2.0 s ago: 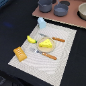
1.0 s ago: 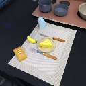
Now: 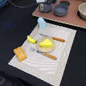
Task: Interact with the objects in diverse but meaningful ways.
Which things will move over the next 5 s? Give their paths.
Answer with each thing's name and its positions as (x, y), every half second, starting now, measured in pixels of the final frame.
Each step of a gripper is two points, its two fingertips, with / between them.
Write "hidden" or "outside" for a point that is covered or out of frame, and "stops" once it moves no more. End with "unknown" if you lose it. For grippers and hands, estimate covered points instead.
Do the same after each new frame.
light blue milk carton: (42, 23) (42, 23) (42, 23) (42, 23) (42, 23) (42, 23) (42, 24) (44, 22) (51, 21) (56, 22) (57, 25)
gripper: (43, 8)/(45, 1) (43, 12)/(43, 5) (44, 15)/(42, 8) (44, 17)/(42, 11) (45, 21)/(42, 14) (44, 23)/(42, 16) (44, 24)/(42, 19) (46, 22)/(44, 18) (54, 18)/(52, 14) (60, 23)/(58, 19) (62, 27)/(60, 23)

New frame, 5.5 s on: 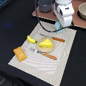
light blue milk carton: (59, 27) (60, 27) (62, 28) (62, 28) (62, 28) hidden (62, 28) stops
gripper: (62, 27)/(59, 23) (63, 27)/(60, 23) (69, 22)/(64, 16) (69, 23)/(64, 17) (62, 34)/(59, 25) (58, 40)/(56, 30) (53, 45)/(52, 35) (52, 45)/(49, 36) (50, 46)/(46, 37) (49, 48)/(44, 39) (48, 48)/(44, 39)

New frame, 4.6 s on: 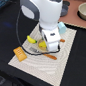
yellow cheese wedge: (46, 44) (46, 44) (48, 42) (55, 37) (55, 30) (52, 25) (48, 24) (45, 23) (43, 21) (41, 21) (40, 24)
gripper: (48, 48)/(44, 39) (48, 48)/(44, 39) (47, 46)/(45, 42) (56, 40)/(53, 35) (60, 29)/(55, 26) (54, 27)/(49, 24) (49, 25)/(45, 21) (47, 25)/(44, 20) (45, 23)/(42, 19) (43, 20)/(40, 17) (42, 25)/(39, 22)

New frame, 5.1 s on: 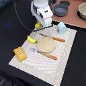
yellow cheese wedge: (40, 25) (41, 26) (42, 27) stops
gripper: (41, 26)/(39, 23) (42, 27)/(39, 24) (43, 26)/(40, 24) (44, 26)/(38, 20) (40, 32)/(35, 25) (34, 36)/(34, 27) (29, 39)/(33, 30) (28, 41)/(32, 33) (28, 42)/(32, 33) (26, 43)/(34, 36) (26, 43)/(36, 38)

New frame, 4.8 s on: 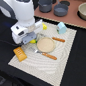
yellow toy banana: (31, 40) (31, 40) (31, 36) (31, 32) (33, 28) (39, 30) (43, 37) (45, 48) (42, 57) (36, 63) (36, 64)
gripper: (26, 43)/(35, 37) (27, 42)/(34, 39) (30, 41)/(32, 40) (29, 35)/(32, 34) (31, 28)/(34, 27) (36, 30)/(39, 29) (41, 37)/(44, 35) (42, 47)/(46, 46) (41, 57)/(44, 56) (35, 64)/(38, 63) (33, 65)/(38, 64)

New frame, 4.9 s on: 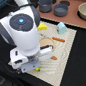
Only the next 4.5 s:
gripper: (33, 65)/(37, 64) (31, 67)/(43, 63) (30, 64)/(44, 56) (27, 60)/(38, 49) (20, 55)/(32, 45) (14, 53)/(26, 43) (13, 53)/(24, 44) (14, 55)/(25, 46) (14, 57)/(24, 49) (14, 58)/(24, 50)

